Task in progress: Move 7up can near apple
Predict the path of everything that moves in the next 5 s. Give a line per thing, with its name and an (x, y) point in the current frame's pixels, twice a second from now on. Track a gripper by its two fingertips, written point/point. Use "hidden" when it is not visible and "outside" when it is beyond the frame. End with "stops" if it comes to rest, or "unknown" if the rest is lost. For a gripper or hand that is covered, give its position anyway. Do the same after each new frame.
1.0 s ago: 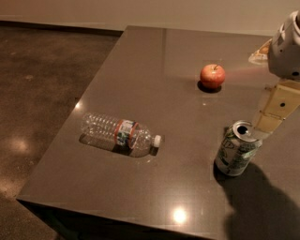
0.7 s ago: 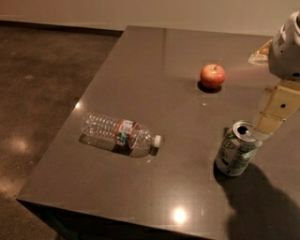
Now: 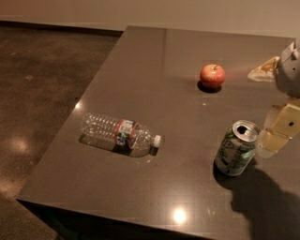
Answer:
green and white 7up can: (238, 149) (238, 149) (238, 149) (239, 148) (241, 145) (242, 120) (244, 95) (243, 77) (242, 73) (240, 79) (239, 82)
robot gripper: (249, 76)/(262, 154) (242, 91)/(256, 169) (228, 104)/(246, 182) (219, 116)/(232, 174) (220, 121)/(228, 157) (224, 98)/(227, 128) (227, 75)/(225, 100) (228, 61)/(225, 81) (229, 56)/(225, 73) (229, 61)/(224, 78) (229, 65)/(224, 81)

